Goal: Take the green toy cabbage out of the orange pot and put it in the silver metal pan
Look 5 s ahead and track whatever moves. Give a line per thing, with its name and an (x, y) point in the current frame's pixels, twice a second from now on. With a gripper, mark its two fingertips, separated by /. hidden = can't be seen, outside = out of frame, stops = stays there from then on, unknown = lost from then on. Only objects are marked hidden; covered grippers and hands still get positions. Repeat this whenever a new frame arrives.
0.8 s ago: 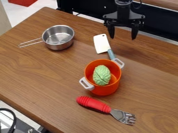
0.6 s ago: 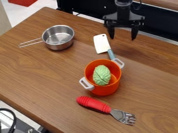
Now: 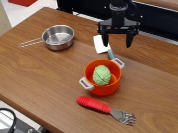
green toy cabbage: (102, 75) (102, 75) (102, 75) (102, 75) (102, 75) (102, 76) (103, 75) (105, 68) (102, 54) (90, 38) (76, 29)
black robot gripper: (106, 46)/(128, 47) (96, 53)/(120, 54) (89, 63)/(115, 64) (90, 70)/(116, 71) (90, 75)/(116, 76) (91, 78)/(115, 79) (93, 79)/(114, 80) (95, 73)/(116, 72) (91, 59)/(113, 58) (80, 44)/(100, 40) (68, 35)/(86, 30)

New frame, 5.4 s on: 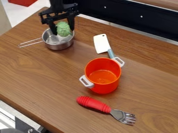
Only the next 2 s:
green toy cabbage: (63, 29) (63, 31) (62, 33) (60, 34) (59, 36)
black robot gripper: (55, 35)/(72, 30) (56, 36)/(72, 31) (54, 35)/(72, 31) (53, 34)/(72, 30) (51, 32)/(72, 29)

